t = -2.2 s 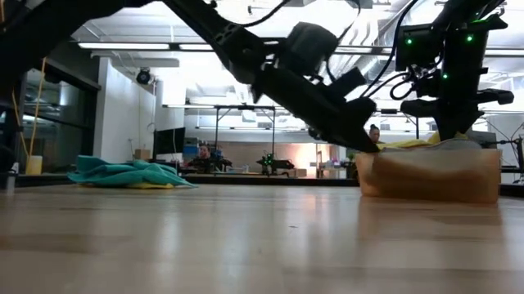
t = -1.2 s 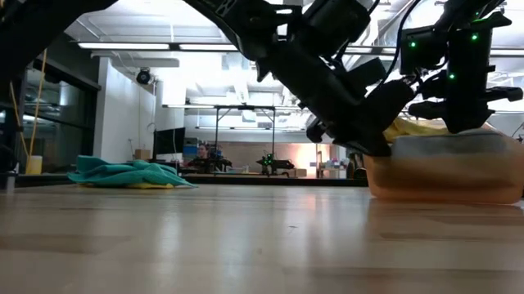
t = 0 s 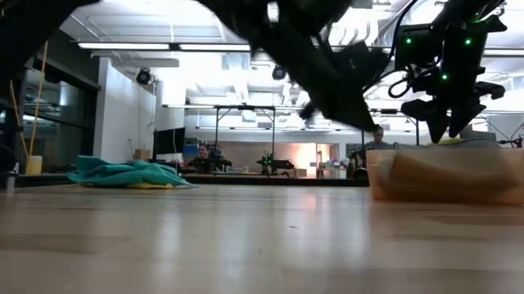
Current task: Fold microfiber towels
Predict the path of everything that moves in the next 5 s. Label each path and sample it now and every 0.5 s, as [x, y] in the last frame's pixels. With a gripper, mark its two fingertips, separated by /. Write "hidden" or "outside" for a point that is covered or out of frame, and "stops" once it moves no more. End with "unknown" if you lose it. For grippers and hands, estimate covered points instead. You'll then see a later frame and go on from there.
robot's left gripper: [374, 133]/[374, 133] [321, 28]/[321, 28] [277, 27]/[277, 27] outside [166, 16]/[166, 16] [167, 89]/[171, 87] [138, 161]/[147, 163] [133, 179]/[142, 183] [149, 171]/[151, 171] [175, 154]/[175, 154] [152, 161]/[156, 163]
robot's right gripper: [435, 143]/[451, 138] [425, 159]/[436, 157] [406, 158]/[417, 159] [366, 103]/[374, 106] [358, 45]/[356, 56] [355, 41]/[354, 52] [354, 46]/[354, 56] [354, 46]/[354, 56] [354, 49]/[354, 59] stops

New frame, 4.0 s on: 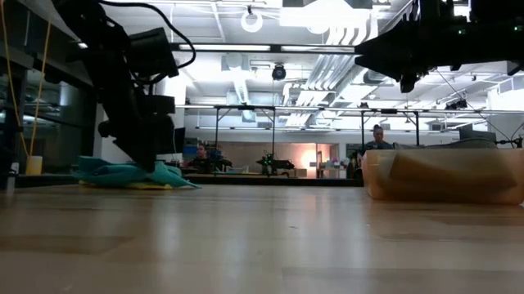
teal microfiber towel: [131, 173] [131, 173] [132, 174] [132, 174] [146, 168] [169, 158] [179, 154] [180, 154] [182, 154] [184, 154] [195, 162]
crumpled yellow towel: [128, 184] [128, 184] [128, 184] [128, 184] [139, 184] [157, 186] [165, 186] stops
robot's left gripper: [149, 171]/[151, 171] [175, 154]/[175, 154] [152, 161]/[156, 163] [139, 176]/[144, 179] [150, 178]/[150, 179] [188, 128]/[188, 128] [196, 117]/[196, 117] [194, 117]/[194, 117] [195, 117]/[195, 117] [195, 117]/[195, 117] [160, 137]/[161, 138]
robot's right gripper: [354, 49]/[354, 59] [354, 50]/[354, 60] [354, 50]/[354, 60] [354, 50]/[354, 60] [354, 51]/[354, 60] [354, 48]/[354, 59] [324, 75]/[321, 83] [254, 151]/[262, 143] [239, 178]/[250, 169] [253, 154]/[253, 153] [289, 148]/[289, 148]

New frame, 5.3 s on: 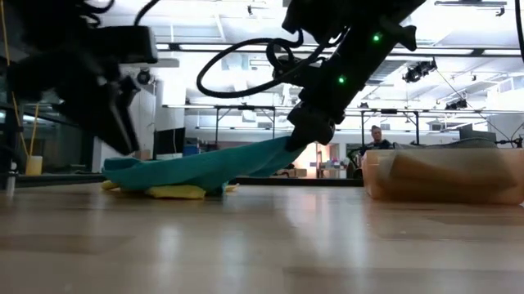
teal microfiber towel: [201, 167] [199, 163] [197, 159] [195, 156] [195, 156] [195, 156] [195, 156] [195, 156] [221, 121] [245, 111] [254, 114]
robot's left gripper: [138, 150]/[131, 154] [123, 189]/[114, 203] [134, 149]/[134, 149] [168, 114]/[168, 114] [168, 113]/[168, 113] [169, 113]/[169, 113] [169, 113]/[169, 113] [168, 113]/[168, 113] [154, 69]/[154, 69] [175, 42]/[175, 42] [199, 49]/[199, 49]
robot's right gripper: [288, 148]/[289, 148] [285, 148]/[285, 148] [281, 145]/[281, 145] [275, 146]/[275, 146] [275, 146]/[275, 146] [275, 146]/[275, 146] [275, 146]/[275, 146] [275, 146]/[275, 146] [306, 74]/[306, 74] [316, 42]/[316, 42] [316, 57]/[316, 57]

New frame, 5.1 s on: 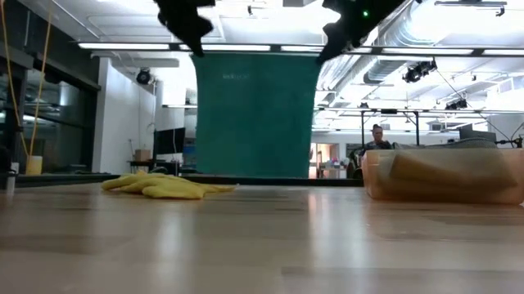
teal microfiber towel: [255, 114] [256, 138] [260, 156] [265, 164] [267, 171] [268, 176] [263, 182] stops
robot's left gripper: [199, 56]/[199, 56] [181, 128]/[181, 128] [191, 110]/[191, 110] [206, 140]/[206, 140] [216, 162]/[216, 162] [212, 162]/[212, 162] [206, 161]/[209, 164] [217, 145]/[220, 150] [204, 157]/[204, 160] stops
robot's right gripper: [318, 63]/[318, 63] [324, 103]/[324, 103] [346, 123]/[346, 123] [344, 140]/[344, 140] [344, 164]/[344, 164] [336, 161]/[336, 161] [333, 159]/[340, 157] [322, 160]/[328, 159] [326, 177]/[325, 172] [328, 186]/[326, 181] [334, 185]/[334, 185]

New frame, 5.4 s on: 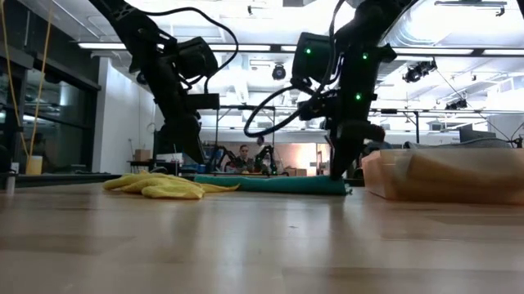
crumpled yellow towel: [165, 186] [168, 186] [171, 186] [159, 185] [143, 184] [133, 183] [133, 183] [130, 183] [125, 182] stops
robot's left gripper: [201, 159]/[200, 163] [204, 171]/[201, 176] [208, 179]/[204, 187] [158, 173]/[150, 182] [170, 164]/[168, 172] [221, 168]/[221, 172] [195, 194]/[196, 194] [185, 195]/[185, 195] [160, 173]/[159, 175] [125, 187]/[125, 188] [126, 175]/[126, 175]
robot's right gripper: [333, 179]/[333, 179] [335, 181]/[335, 181] [335, 180]/[335, 180] [335, 181]/[335, 181] [335, 181]/[335, 181] [334, 180]/[334, 180] [333, 179]/[333, 179] [344, 183]/[344, 183] stops

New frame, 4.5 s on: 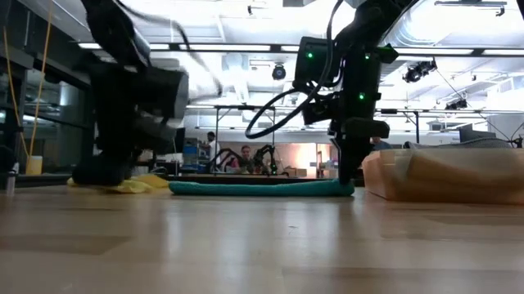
teal microfiber towel: [262, 188] [262, 188] [262, 188] [262, 188] [263, 188] [264, 189] [261, 187] [252, 182] [246, 175] [244, 180] [242, 185]
robot's left gripper: [125, 187]/[125, 188] [126, 175]/[126, 175] [150, 147]/[148, 150] [180, 159]/[175, 162] [182, 190]/[176, 197] [174, 194]/[170, 197] [164, 196]/[164, 196] [143, 167]/[143, 167] [160, 156]/[160, 156] [161, 176]/[161, 176] [160, 184]/[159, 186]
robot's right gripper: [343, 183]/[343, 183] [342, 183]/[342, 183] [342, 183]/[342, 183] [341, 182]/[341, 182] [339, 182]/[339, 182] [349, 184]/[349, 184] [353, 185]/[353, 185] [355, 175]/[355, 175] [329, 161]/[329, 161] [330, 169]/[330, 169] [323, 168]/[324, 168]

